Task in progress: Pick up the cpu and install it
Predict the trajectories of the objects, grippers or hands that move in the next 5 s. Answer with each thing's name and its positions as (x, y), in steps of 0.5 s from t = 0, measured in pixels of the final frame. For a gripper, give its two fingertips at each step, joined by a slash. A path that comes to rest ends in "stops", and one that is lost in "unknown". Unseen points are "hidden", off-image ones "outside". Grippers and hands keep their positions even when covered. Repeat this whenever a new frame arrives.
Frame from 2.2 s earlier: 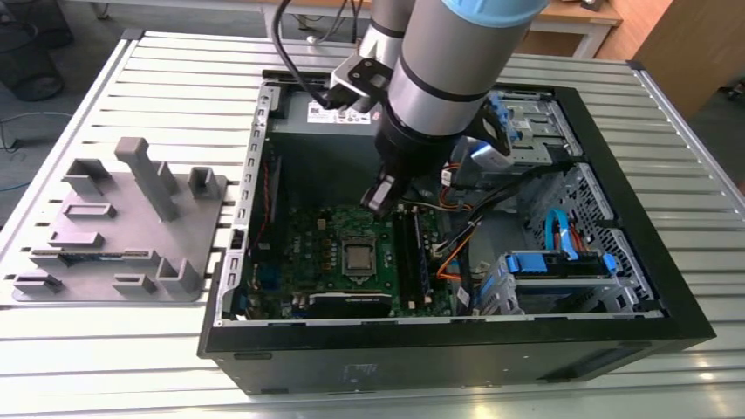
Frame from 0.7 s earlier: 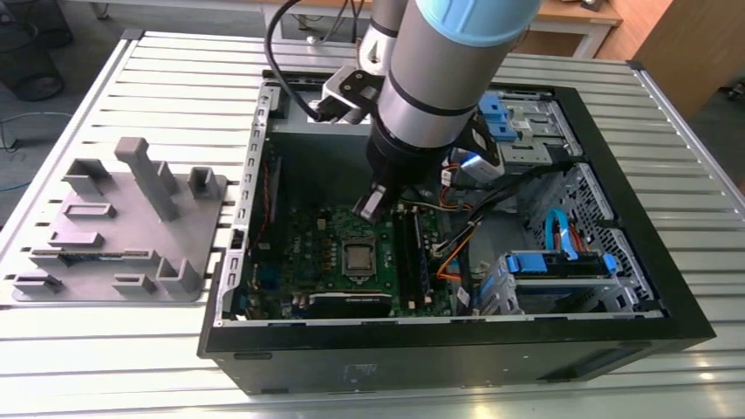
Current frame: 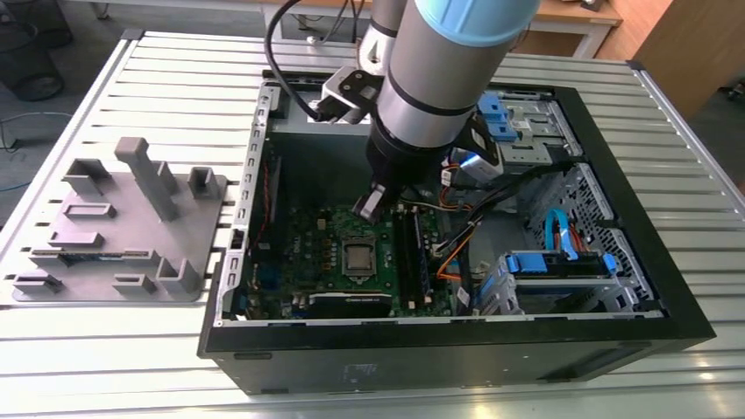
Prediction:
gripper: (383, 229)/(383, 229) (383, 228)/(383, 229) (383, 228)/(383, 229) (383, 227)/(383, 227) (384, 220)/(384, 220) (384, 218)/(384, 218) (384, 215)/(384, 216) stops

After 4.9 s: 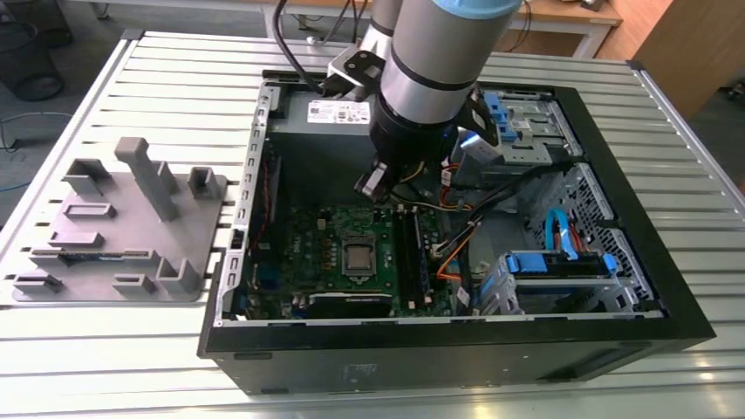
gripper: (385, 211)/(385, 211) (385, 213)/(385, 214) (386, 218)/(386, 219) (387, 224)/(387, 224) (388, 226)/(388, 226) (388, 227)/(388, 227) (388, 229)/(388, 229) (388, 232)/(388, 232) (389, 234)/(388, 235) (389, 237)/(389, 237) (389, 240)/(389, 241)

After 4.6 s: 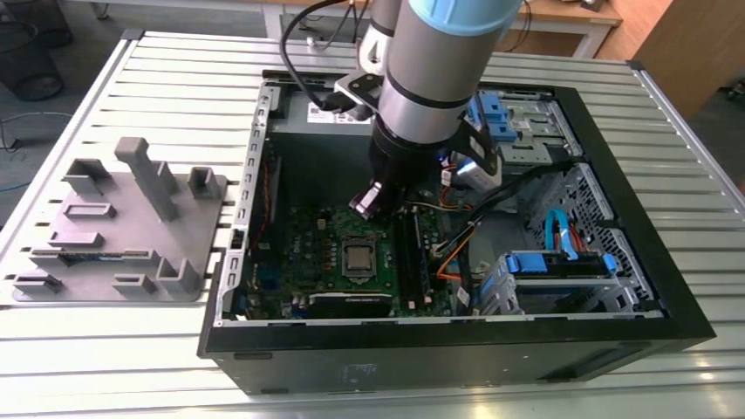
gripper: (389, 238)/(389, 238) (389, 241)/(389, 241) (390, 246)/(389, 246) (390, 249)/(390, 249) (390, 251)/(390, 251) (390, 253)/(390, 253) (390, 253)/(390, 253) (390, 254)/(389, 255) (390, 258)/(389, 258) (390, 262)/(389, 262) (390, 265)/(389, 265)

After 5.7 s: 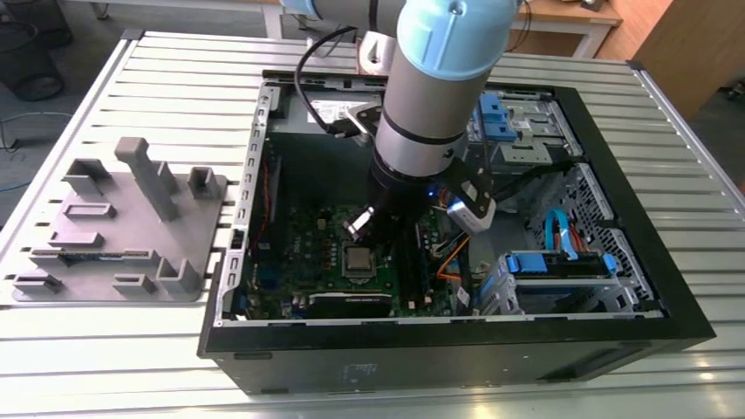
gripper: (390, 266)/(390, 266) (390, 267)/(390, 267) (391, 269)/(391, 269) (391, 271)/(391, 271) (391, 273)/(391, 273) (391, 275)/(391, 276) (391, 277)/(391, 277) (391, 277)/(391, 277) (391, 280)/(391, 280) (391, 283)/(391, 283) (392, 286)/(391, 286)

